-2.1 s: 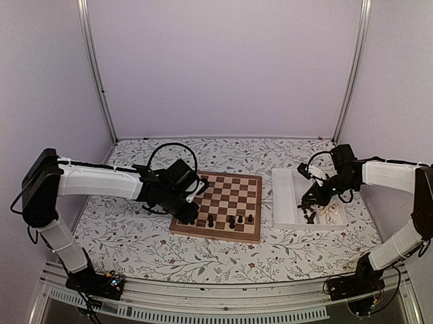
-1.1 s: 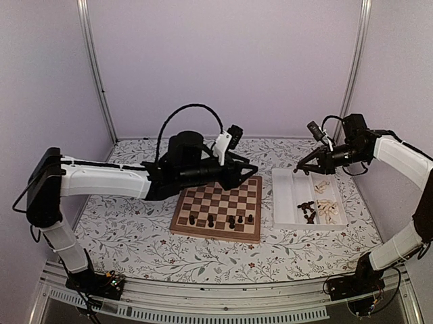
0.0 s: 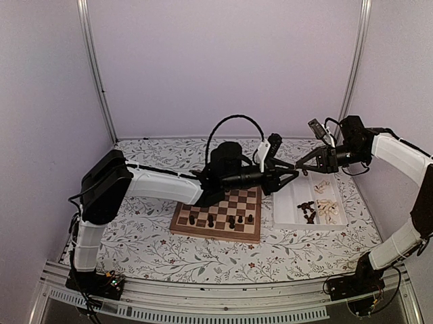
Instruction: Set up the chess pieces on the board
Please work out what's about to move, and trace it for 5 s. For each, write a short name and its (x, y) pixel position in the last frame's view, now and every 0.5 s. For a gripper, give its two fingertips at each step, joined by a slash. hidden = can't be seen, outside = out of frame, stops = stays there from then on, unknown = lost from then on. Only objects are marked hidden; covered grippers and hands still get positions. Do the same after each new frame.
dark chess pawn: (296, 168) (297, 169) (277, 167) (242, 163) (213, 181) (186, 205) (181, 211) (182, 211) (182, 213) (180, 216) (179, 217)
robot's left gripper: (293, 168)/(298, 174) (296, 169)/(299, 173) (297, 170)/(298, 172) (259, 165)/(261, 165) (180, 204)/(182, 204) (175, 211)/(178, 211) (180, 211)/(182, 212) (181, 212)/(184, 212) (179, 215)/(182, 215) (180, 212)/(186, 213) (177, 204)/(185, 206)

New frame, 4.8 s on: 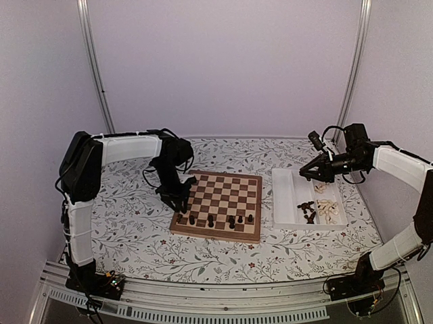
dark chess pawn: (179, 217) (179, 217) (179, 217) (180, 220) (181, 221) hidden hidden hidden hidden hidden (198, 180)
dark chess piece: (309, 178) (309, 178) (309, 178) (308, 178) (308, 179) (308, 179) (308, 180) (308, 180) (307, 180) (307, 180) (305, 196)
robot's left gripper: (178, 211)/(186, 213) (175, 207)/(184, 211) (178, 213)/(186, 216) (177, 216)/(183, 219) (178, 222)/(181, 223) (175, 230)/(177, 231) (170, 237)/(172, 237) (170, 234)/(172, 234) (174, 225)/(176, 225) (176, 221)/(178, 221) (188, 197)/(189, 196)
robot's right gripper: (301, 173)/(302, 171) (301, 173)/(302, 171) (301, 173)/(302, 171) (301, 174)/(301, 172) (301, 174)/(301, 172) (301, 174)/(301, 172) (301, 175)/(301, 173) (301, 175)/(301, 173) (300, 175)/(301, 174) (300, 176)/(301, 174) (298, 199)/(299, 199)

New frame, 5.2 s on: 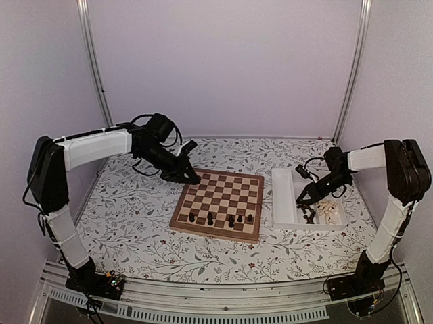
dark chess pawn: (198, 180) (223, 169) (231, 177) (226, 192) hidden hidden hidden (241, 176) (243, 175) (242, 179) (236, 192)
robot's left gripper: (197, 183)/(198, 183) (224, 173)/(225, 172) (229, 185)/(230, 185) (224, 201)/(225, 201) (229, 207)/(230, 207) (226, 207)/(228, 205) (215, 171)/(221, 182) (235, 164)/(242, 176) (244, 168)/(247, 175) (245, 168)/(246, 171) (233, 187)/(234, 189)
robot's right gripper: (299, 202)/(300, 201) (297, 196)/(306, 191) (282, 175)/(282, 156) (248, 201)/(242, 183) (236, 209)/(232, 198) (234, 203)/(233, 200) (247, 180)/(247, 178) (245, 180)/(244, 178) (245, 180)/(244, 178) (251, 190)/(248, 181) (289, 187)/(291, 178)

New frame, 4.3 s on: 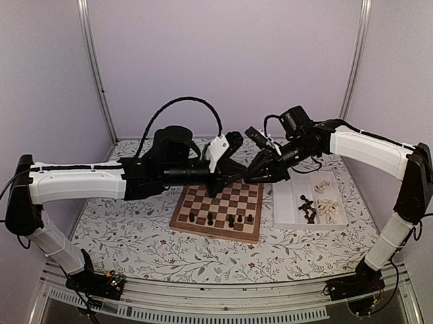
dark chess pawn: (244, 174) (238, 188) (231, 201) (226, 210) (223, 213) stops
robot's left gripper: (246, 170)/(247, 173) (233, 175)/(234, 177) (233, 199)/(234, 200) (227, 206)/(229, 208) (225, 209)/(227, 211) (223, 212)/(225, 214) (223, 212)/(224, 214) (223, 211)/(225, 213) (223, 210)/(226, 214) (221, 133)/(245, 139) (208, 96)/(231, 79)
robot's right gripper: (246, 181)/(244, 177) (286, 191)/(287, 183) (289, 185)/(291, 176) stops

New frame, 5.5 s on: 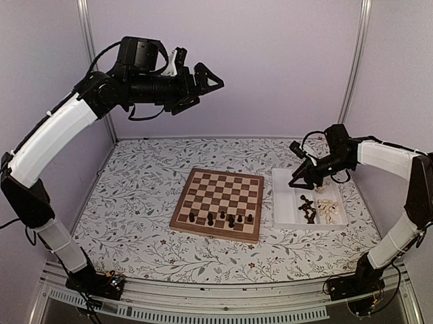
dark chess piece: (304, 198) (304, 198) (304, 198) (300, 198) (299, 187) (289, 185) (275, 188) (262, 190) (261, 188) (262, 175) (267, 150)
robot's left gripper: (199, 100)/(222, 84) (163, 140)/(181, 145) (182, 140)/(195, 147) (185, 146)/(198, 153) (196, 156)/(206, 163) (233, 169)/(242, 171) (253, 182)/(260, 182) (255, 187)/(260, 187) (258, 189)/(261, 189) (255, 173)/(257, 173) (261, 152)/(262, 152)
robot's right gripper: (290, 185)/(294, 176) (299, 183)/(303, 177) (304, 199)/(308, 194) (302, 204)/(305, 201) (304, 195)/(306, 194) (276, 192)/(276, 190) (265, 195)/(265, 193) (265, 195)/(265, 192) (265, 193)/(265, 190) (281, 145)/(283, 140) (274, 147)/(272, 148)

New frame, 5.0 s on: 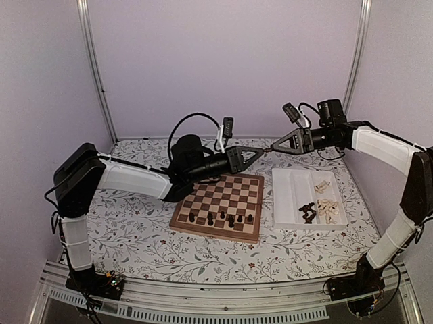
dark chess piece: (267, 150) (269, 148) (266, 137) (238, 174) (227, 198) (223, 215) (222, 222) (220, 222) stops
robot's left gripper: (260, 152)/(262, 151) (263, 150)/(265, 150) (259, 154)/(265, 154) (177, 106)/(189, 106) (159, 126)/(171, 127) (157, 123)/(170, 124) (158, 124)/(170, 125) (158, 124)/(171, 125) (159, 124)/(171, 126) (161, 126)/(173, 128) (175, 134)/(186, 137)
robot's right gripper: (274, 147)/(272, 148) (272, 150)/(271, 151) (273, 139)/(272, 139) (244, 174)/(245, 171) (227, 211)/(226, 208) (225, 216)/(225, 213) (226, 220)/(226, 217) (224, 220)/(224, 217) (223, 222)/(222, 216) (226, 222)/(226, 213) (290, 188)/(293, 181)

